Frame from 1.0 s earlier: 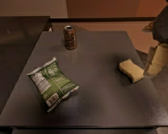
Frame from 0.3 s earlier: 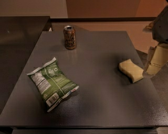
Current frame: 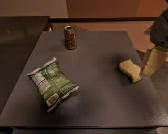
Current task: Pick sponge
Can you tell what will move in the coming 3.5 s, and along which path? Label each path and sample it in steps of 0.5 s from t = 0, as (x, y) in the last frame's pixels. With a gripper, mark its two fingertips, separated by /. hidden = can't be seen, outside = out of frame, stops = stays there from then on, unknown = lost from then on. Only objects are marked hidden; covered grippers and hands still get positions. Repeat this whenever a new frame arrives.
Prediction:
yellow sponge: (132, 71) (132, 71) (132, 71) (131, 71) (131, 70) (130, 67) (128, 60) (128, 47)
robot gripper: (144, 77)/(145, 33) (137, 79)/(144, 42) (132, 82)/(142, 52) (132, 80)/(140, 57) (131, 79)/(137, 63) (130, 75)/(135, 64) (128, 67)/(133, 56) (129, 55)/(133, 43)

